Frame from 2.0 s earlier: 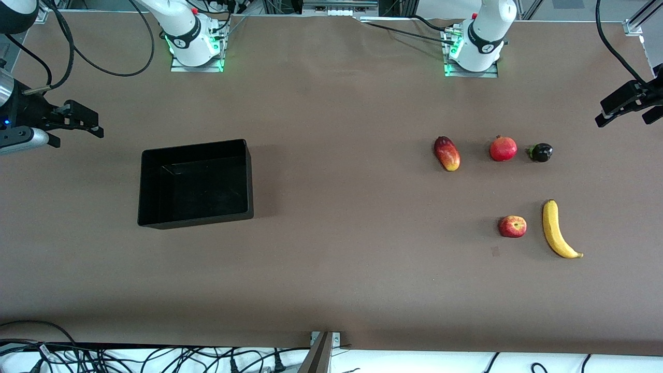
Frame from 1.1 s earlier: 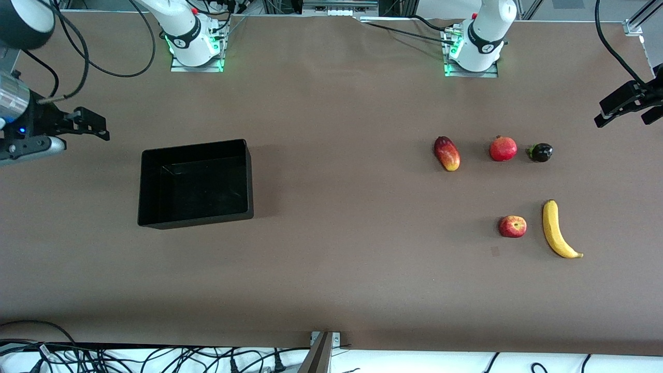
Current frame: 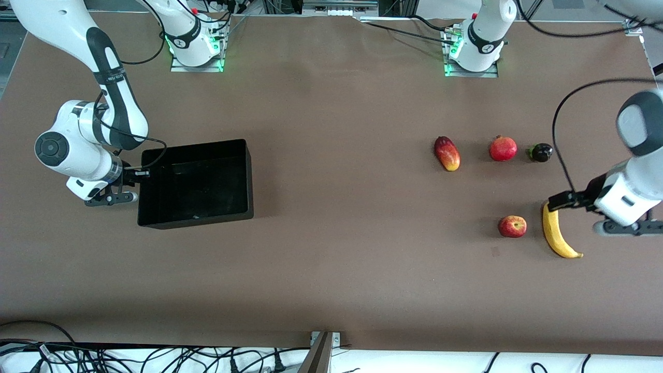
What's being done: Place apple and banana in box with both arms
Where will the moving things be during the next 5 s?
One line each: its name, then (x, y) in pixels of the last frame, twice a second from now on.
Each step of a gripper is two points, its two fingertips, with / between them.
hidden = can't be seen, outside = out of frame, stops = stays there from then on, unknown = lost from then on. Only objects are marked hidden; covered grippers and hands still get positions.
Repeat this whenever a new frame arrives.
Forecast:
black box: (196, 183) (206, 185) (282, 180) (329, 183) (377, 186) (387, 187) stops
red apple: (513, 226) (513, 226) (513, 226) (510, 217) (508, 209) (461, 181) (406, 168) hidden hidden hidden (368, 164)
robot's left gripper: (550, 209)/(585, 208) (522, 239)/(552, 237) (505, 238)/(532, 236) (503, 235)/(523, 233) (500, 226)/(519, 222) (451, 190)/(472, 182) (398, 180)/(417, 171) (365, 175)/(383, 168) (360, 174)/(377, 169) (357, 175)/(382, 168) (405, 193)/(434, 180)
robot's right gripper: (135, 184)/(153, 182) (153, 187)/(155, 187) (228, 186)/(229, 186) (309, 169)/(310, 169) (336, 177)/(337, 177) (320, 187)/(337, 187) (214, 187)/(248, 189) (129, 162)/(165, 162) (97, 144)/(134, 143) stops

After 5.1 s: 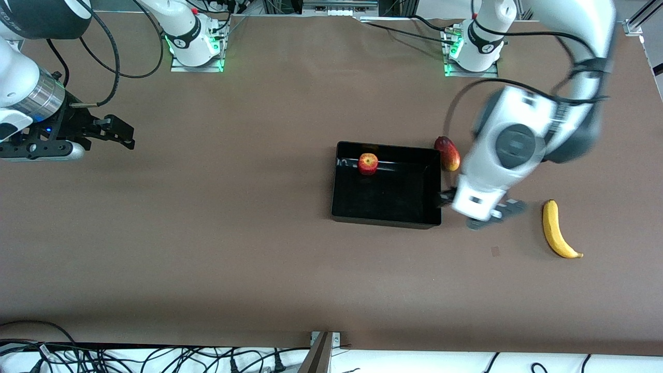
yellow banana: (556, 231) (556, 231) (558, 229) (559, 226) (522, 211) (436, 185) (400, 187) stops
robot's left gripper: (440, 202)/(471, 189) (546, 224)/(579, 224) (548, 233)/(578, 238) (550, 236)/(566, 239) (518, 212)/(529, 212) (417, 184)/(428, 183) (389, 191)/(399, 189) (388, 192)/(399, 191) (398, 193)/(427, 185) (508, 153)/(547, 151) (602, 135)/(647, 140)

